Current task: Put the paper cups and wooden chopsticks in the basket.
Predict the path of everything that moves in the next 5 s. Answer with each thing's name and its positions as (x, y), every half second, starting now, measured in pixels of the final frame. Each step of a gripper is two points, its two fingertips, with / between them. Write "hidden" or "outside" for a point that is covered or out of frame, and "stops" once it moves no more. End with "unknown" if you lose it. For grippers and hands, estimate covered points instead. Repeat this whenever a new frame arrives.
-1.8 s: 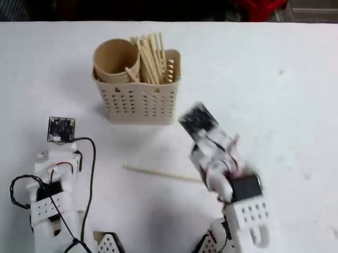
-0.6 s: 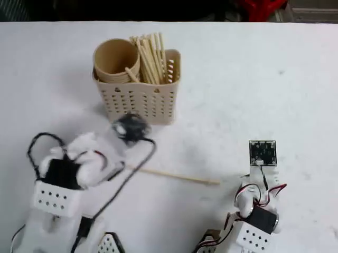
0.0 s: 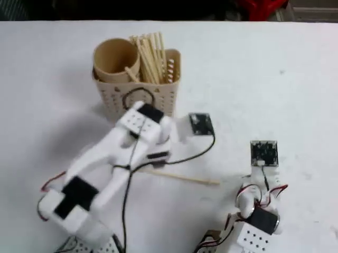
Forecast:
wooden chopstick: (172, 175) (172, 175) (172, 175) (171, 167) (169, 157) (174, 129) (163, 60) (155, 26) (166, 53) (164, 68) (158, 66)
left gripper: (155, 153)/(157, 166) (157, 156)/(159, 167) (158, 165)/(159, 173) (161, 164)/(161, 170) (161, 156)/(161, 160) (164, 130)/(166, 134) (157, 61)/(163, 63) (152, 24)/(163, 25) (155, 24)/(168, 25) (143, 53)/(157, 54) (117, 90)/(130, 90)

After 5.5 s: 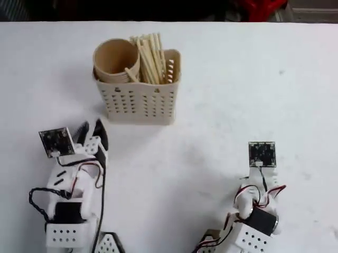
left gripper: (87, 121)/(99, 119) (92, 137)/(104, 134) (96, 150)/(108, 147) (96, 150)/(108, 147) (95, 152)/(107, 150) (94, 163)/(106, 162) (93, 170)/(105, 169) stops

